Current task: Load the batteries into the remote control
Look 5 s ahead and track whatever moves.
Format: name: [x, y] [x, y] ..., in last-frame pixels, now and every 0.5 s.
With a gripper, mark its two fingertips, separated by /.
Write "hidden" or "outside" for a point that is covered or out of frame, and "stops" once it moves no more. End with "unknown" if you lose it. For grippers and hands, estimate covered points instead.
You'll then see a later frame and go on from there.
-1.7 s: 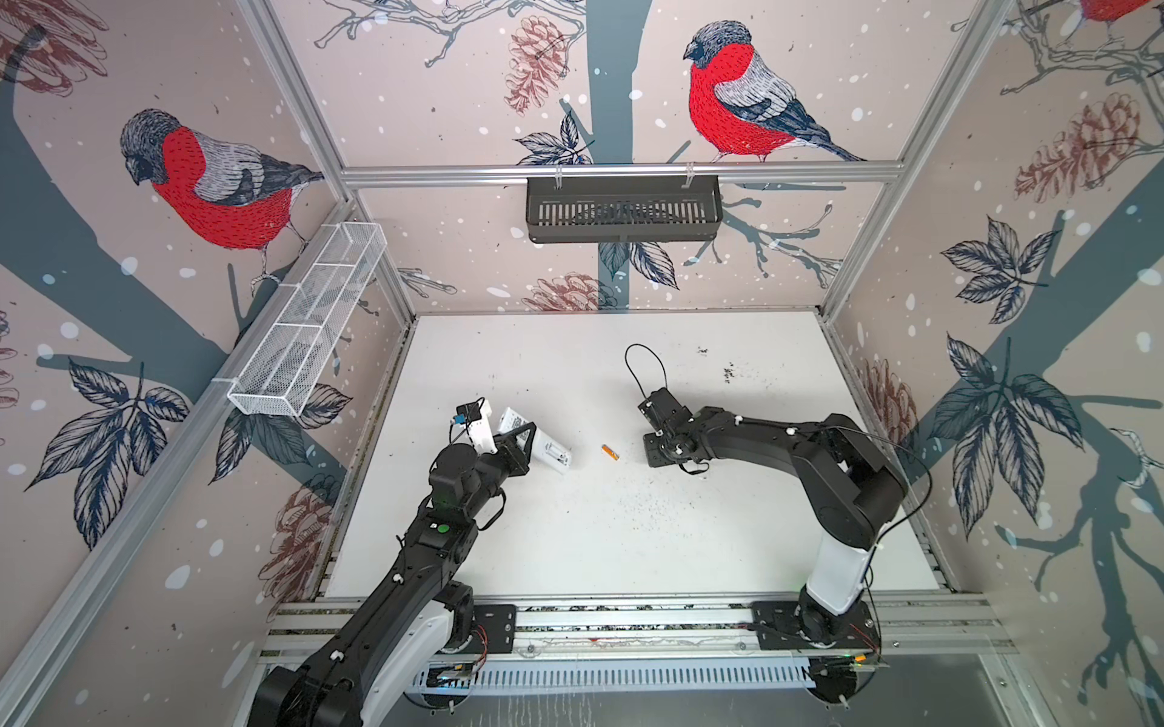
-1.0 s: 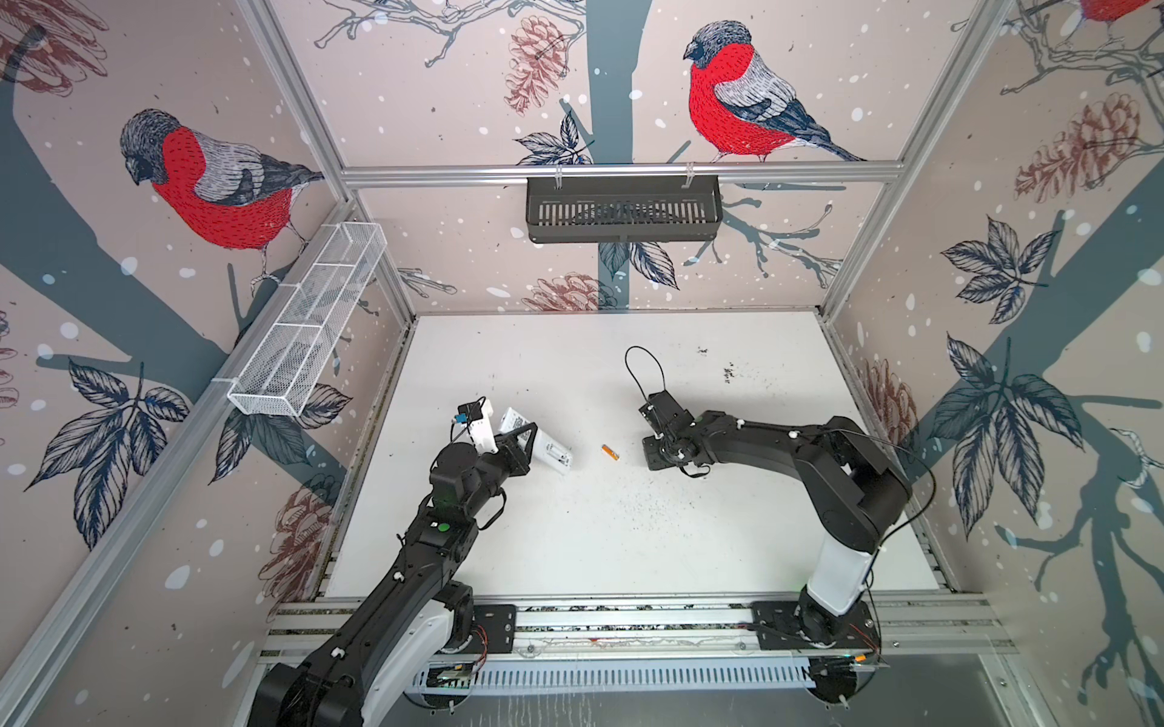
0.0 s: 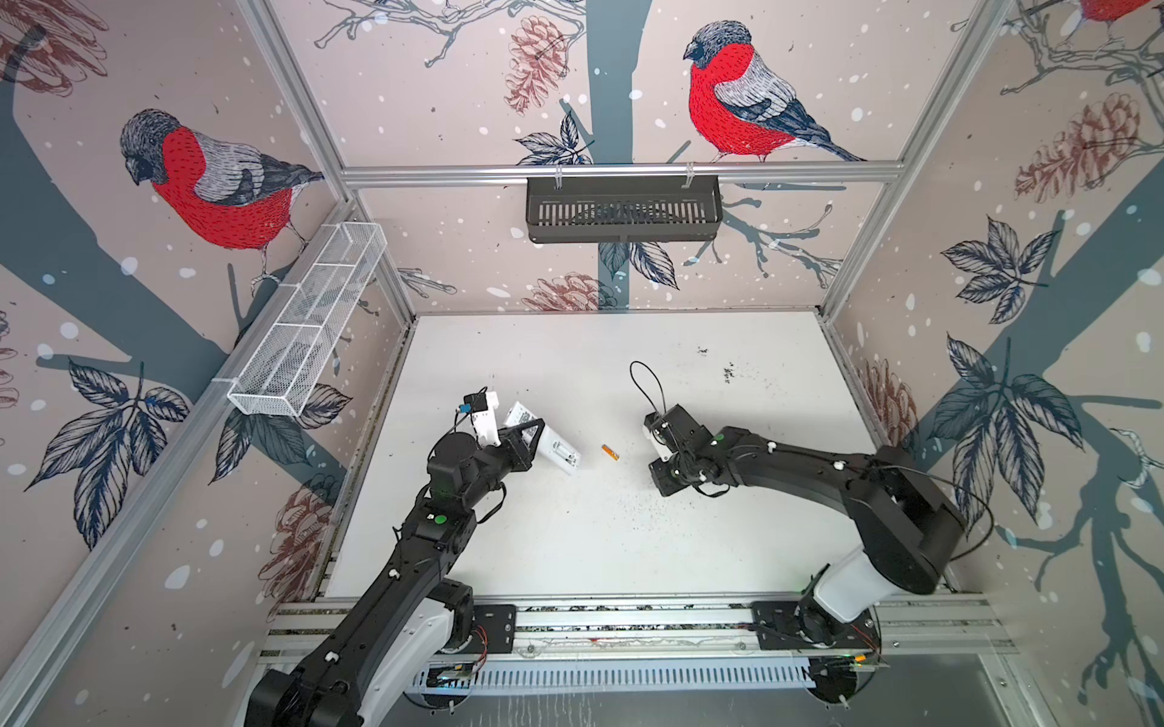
white remote control: [544, 438] [555, 450] [566, 462] [563, 460] [563, 464] [558, 468] [544, 462] stops
orange battery: hidden hidden [595, 487] [590, 482] [586, 482] [606, 510] [637, 542] [635, 542] hidden hidden hidden
left gripper: [544, 422]/[535, 436] [556, 432]/[545, 446] [567, 442]/[555, 456] [566, 440]/[553, 455] [566, 443]/[553, 457] [557, 446]/[546, 460] [542, 442]/[533, 456] stops
right gripper: [658, 487]/[664, 491] [627, 489]/[633, 489] [597, 491]/[602, 487] [593, 488]/[599, 484] [590, 487]/[595, 483] [588, 487]/[595, 482] [613, 480]/[620, 474] [630, 536]/[637, 527] [626, 544]/[634, 537] [617, 555]/[623, 551] [615, 545]/[620, 541]

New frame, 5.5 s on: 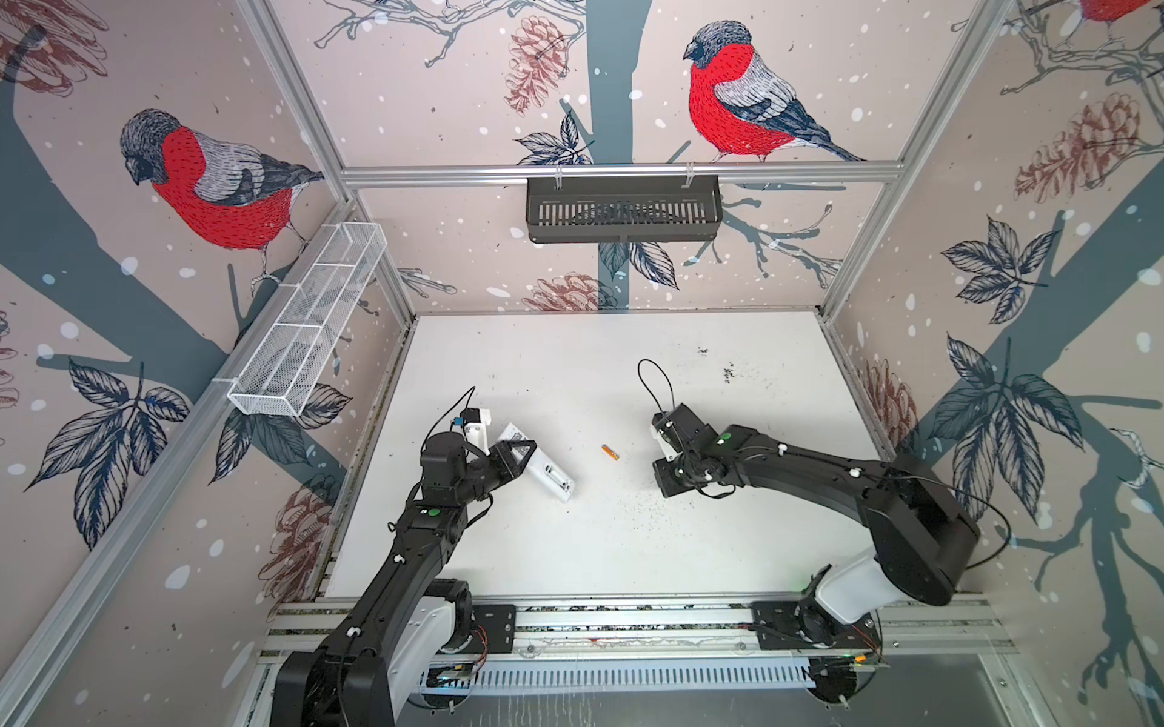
right gripper: [660, 489]/[666, 487] [669, 478]/[675, 482] [647, 481]/[655, 488] [627, 458]/[638, 470] [625, 461]/[642, 474] [627, 487]/[651, 497] [623, 485]/[648, 492] [620, 483]/[646, 489] [624, 468]/[646, 478] [648, 472]/[662, 486] [659, 478]/[671, 492]

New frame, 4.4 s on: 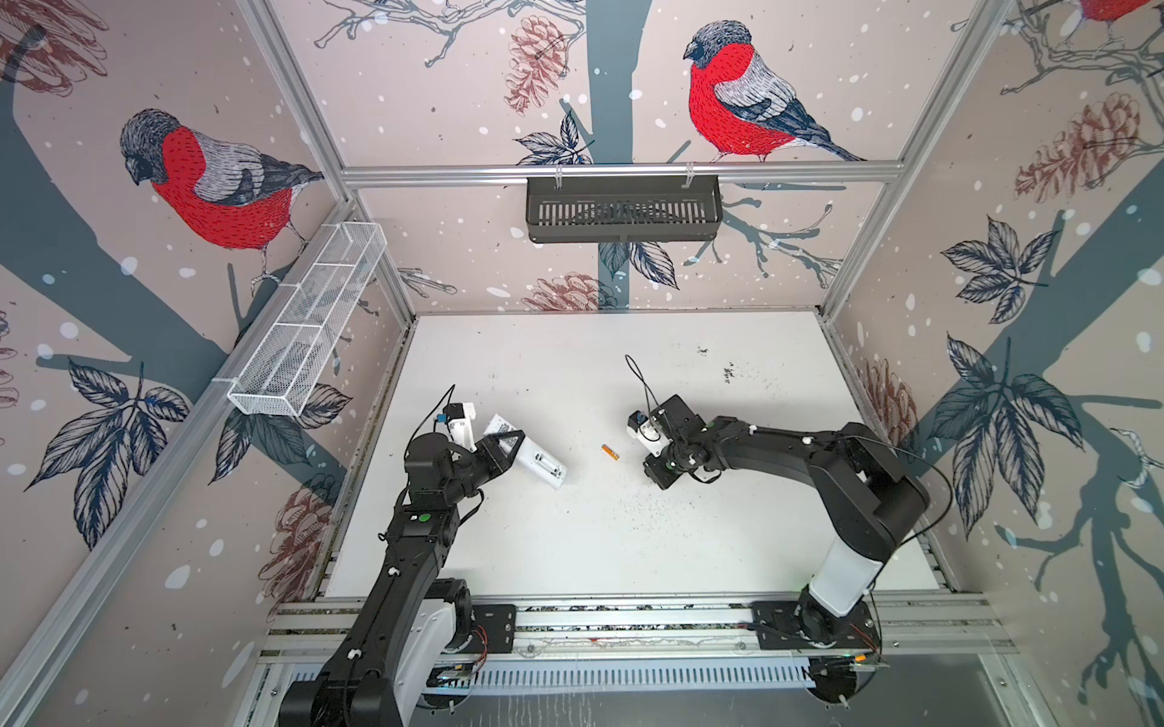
white remote control: [526, 451] [526, 451] [526, 451] [537, 458] [552, 467] stops
orange battery: hidden hidden hidden [667, 473] [615, 489] [584, 493] stops
left gripper: [524, 433]/[515, 447] [524, 433]/[515, 447] [524, 433]/[515, 447] [535, 438]/[525, 453] [550, 446]/[539, 460] stops
right gripper: [646, 471]/[660, 485] [657, 477]/[669, 491] [669, 483]/[678, 496] [665, 479]/[673, 480] [616, 494]/[622, 491] [584, 498]/[589, 494] stops

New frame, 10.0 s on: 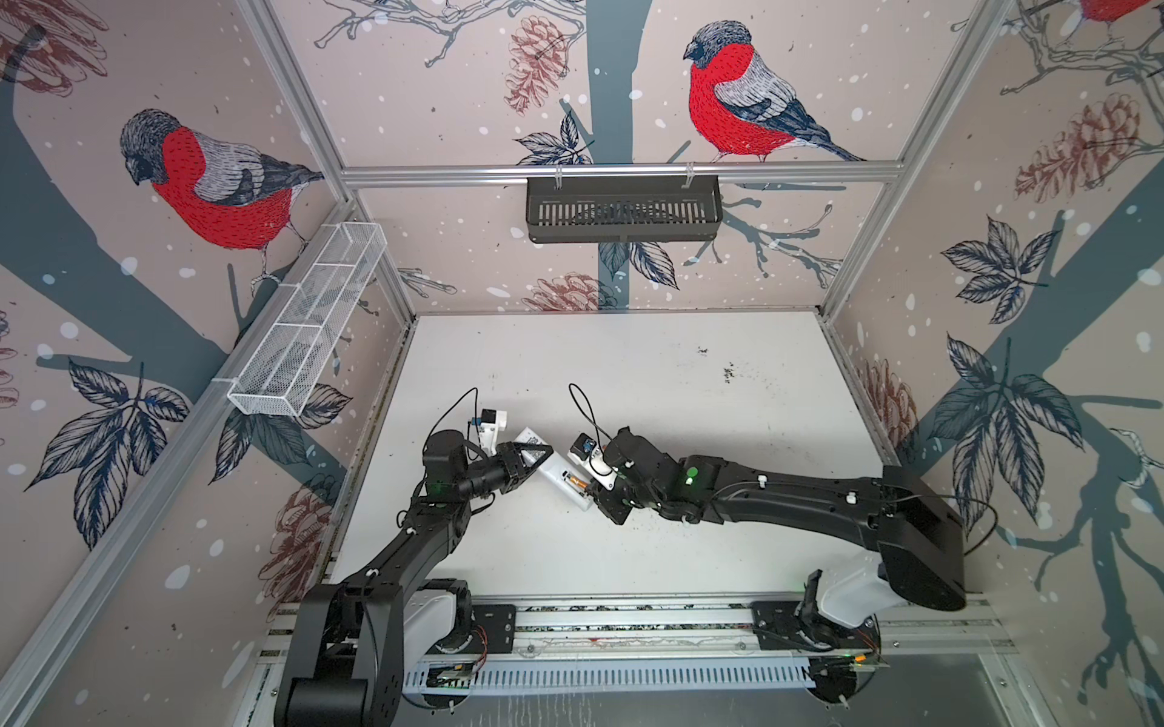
right gripper: [587, 493]/[593, 489] [583, 489]/[588, 485] [580, 486]/[586, 482] [587, 477]/[593, 473] [588, 490]/[593, 486] [586, 494]/[592, 490] [590, 486]/[596, 483] [592, 472]/[610, 488] [594, 454]/[613, 475] [595, 443]/[611, 465] [590, 444]/[607, 464]

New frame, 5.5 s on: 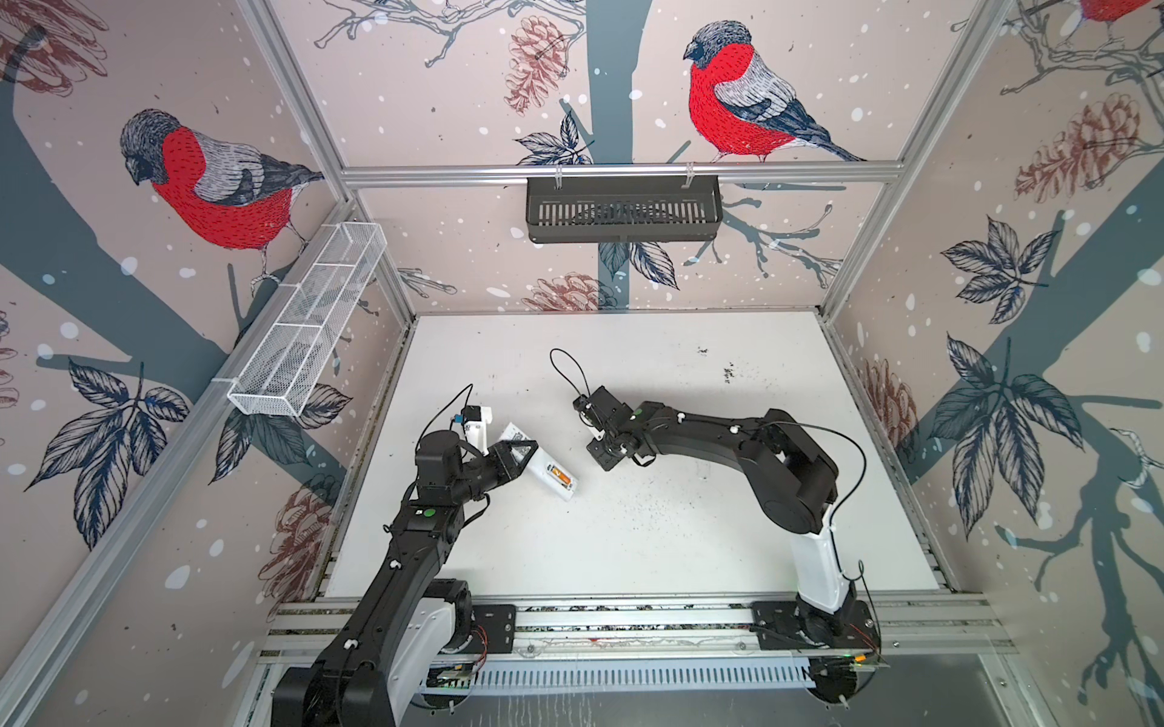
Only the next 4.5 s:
orange battery: hidden [600, 462] hidden hidden hidden [584, 463] [578, 470] hidden [580, 476] [579, 474]
right gripper: [591, 453]/[604, 467] [598, 458]/[606, 463] [590, 467]/[601, 478] [586, 471]/[599, 486] [587, 469]/[600, 483] [582, 463]/[590, 467] [570, 465]/[574, 461] stops

